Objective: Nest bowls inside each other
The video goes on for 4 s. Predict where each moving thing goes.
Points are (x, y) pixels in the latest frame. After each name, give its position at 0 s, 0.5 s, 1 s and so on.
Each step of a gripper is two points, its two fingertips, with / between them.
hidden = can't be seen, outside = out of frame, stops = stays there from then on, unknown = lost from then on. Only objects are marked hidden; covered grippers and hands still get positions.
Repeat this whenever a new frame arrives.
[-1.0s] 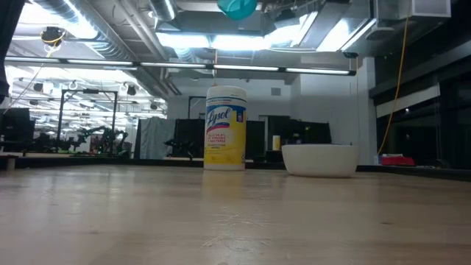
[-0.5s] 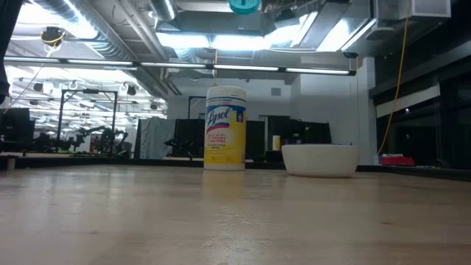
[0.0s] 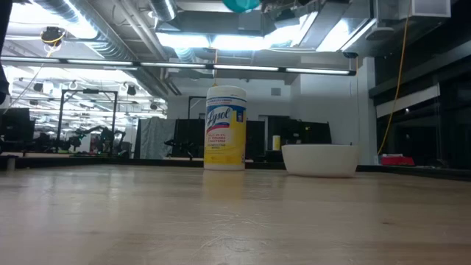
teal bowl: (240, 1) (269, 53) (297, 104) (311, 123) (318, 130) (316, 134) (313, 150) stops
robot's right gripper: (260, 0)/(260, 0) (289, 38)/(289, 38) (314, 100)/(314, 100) (334, 126)/(334, 126) (334, 127)/(334, 127) (332, 126)/(333, 127) (328, 124)/(336, 129) (268, 26)/(271, 40) outside

